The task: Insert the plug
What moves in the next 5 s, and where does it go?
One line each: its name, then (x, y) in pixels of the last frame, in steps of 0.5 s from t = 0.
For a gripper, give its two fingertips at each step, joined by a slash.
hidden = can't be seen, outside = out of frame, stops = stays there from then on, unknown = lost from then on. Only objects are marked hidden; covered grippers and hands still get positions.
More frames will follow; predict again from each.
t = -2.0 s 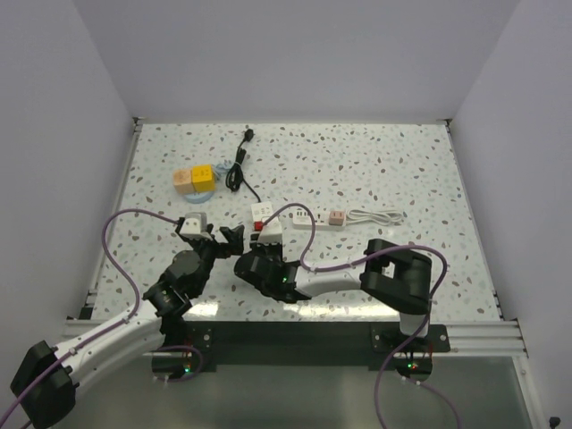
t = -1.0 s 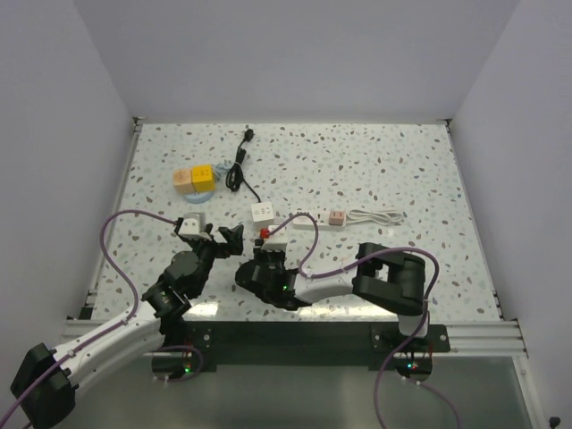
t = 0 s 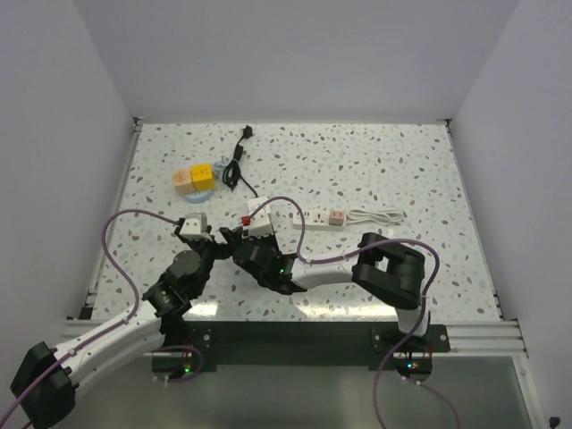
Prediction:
pink plug: hidden hidden hidden hidden hidden (349, 266) (349, 266) (349, 266) (349, 265) (337, 251) hidden
robot's left gripper: (210, 225)/(240, 226) (210, 226)/(240, 226) (210, 226)/(240, 226) (209, 226)/(238, 226) (244, 231)/(272, 247) (313, 243)/(325, 274) (344, 242)/(350, 274) (343, 249)/(348, 278) (346, 256)/(348, 276) (332, 251)/(335, 266) (314, 235)/(321, 249)
robot's right gripper: (258, 237)/(266, 234) (258, 232)/(266, 230) (258, 236)/(271, 231) (263, 242)/(284, 233) (293, 226)/(322, 218) (350, 210)/(381, 211) (347, 217)/(379, 216) (347, 217)/(378, 216) (347, 217)/(379, 215) (343, 223)/(373, 220) (322, 235)/(347, 225)

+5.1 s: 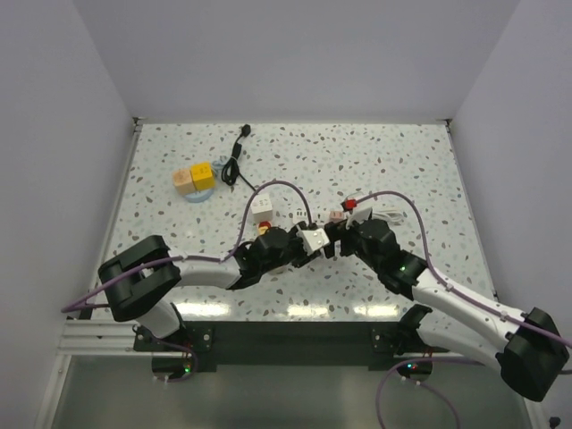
robot's left gripper: (312, 234)/(319, 248) (308, 234)/(315, 248) (299, 236)/(307, 249) (294, 236)/(302, 250) (292, 234)/(300, 248) (281, 229)/(296, 250) (265, 231)/(285, 253) (262, 237)/(283, 261) (267, 242)/(286, 267) (268, 240)/(287, 264) (265, 229)/(286, 247)
robot's right gripper: (319, 237)/(343, 226) (309, 242)/(331, 230) (298, 242)/(319, 230) (290, 240)/(311, 228) (288, 240)/(303, 230) (284, 240)/(298, 232) (291, 237)/(295, 235) (300, 255)/(318, 243) (297, 261)/(314, 246) (294, 260)/(302, 249) (286, 266)/(292, 251)

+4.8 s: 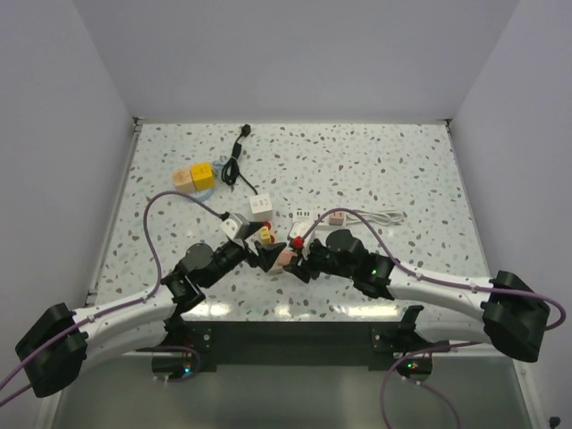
pink plug: (286, 258) (290, 258) (294, 258) (293, 258) (283, 252) (273, 241) (276, 242) (279, 243) (280, 243) (281, 243) (287, 234)
robot's left gripper: (264, 224)/(286, 243) (272, 235)/(290, 254) (284, 246)/(296, 262) (291, 251)/(295, 259) (274, 246)/(278, 254) (263, 234)/(269, 243) (268, 233)/(274, 243) (272, 238)/(277, 248) stops
robot's right gripper: (285, 266)/(291, 252) (288, 264)/(294, 249) (292, 265)/(298, 250) (293, 267)/(300, 251) (294, 261)/(308, 238) (292, 235)/(315, 217) (287, 231)/(310, 223) (281, 233)/(301, 228) (277, 240)/(295, 238) (276, 243)/(287, 243) (282, 241)/(290, 240)

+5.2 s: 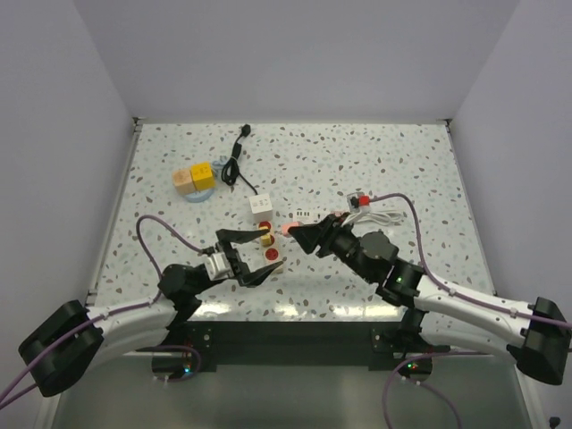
pink plug: (290, 230) (299, 205) hidden hidden hidden hidden hidden hidden hidden hidden hidden
robot's left gripper: (270, 231)/(282, 261) (252, 216)/(273, 242) (233, 222)/(259, 237) stops
robot's right gripper: (290, 228)/(301, 226) (297, 205)/(312, 202) (306, 200)/(321, 197) (310, 201)/(325, 197) (311, 212)/(325, 207) (313, 213)/(328, 208) (313, 213)/(327, 208) (313, 214)/(328, 210) stops

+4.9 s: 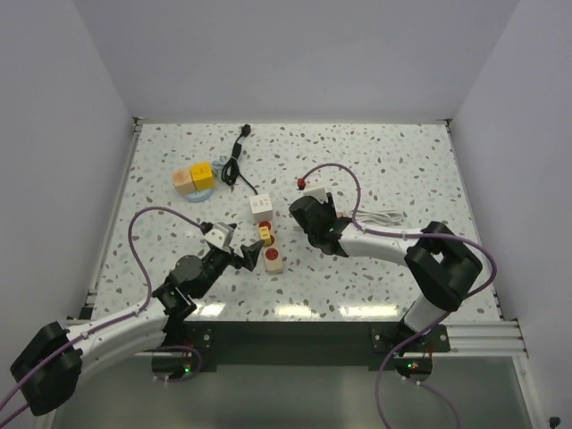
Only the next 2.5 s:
white power strip: (322, 222) (323, 222) (315, 222) (311, 223) stops
robot's left gripper: (237, 224)/(263, 239) (236, 223)/(263, 239) (236, 221)/(263, 236) (234, 219)/(262, 232) (211, 213)/(243, 215) (199, 218)/(232, 215)
robot's right gripper: (312, 217)/(326, 213) (312, 218)/(327, 215) (310, 217)/(325, 214) (288, 208)/(313, 199) (323, 203)/(354, 198) (356, 200)/(389, 203)

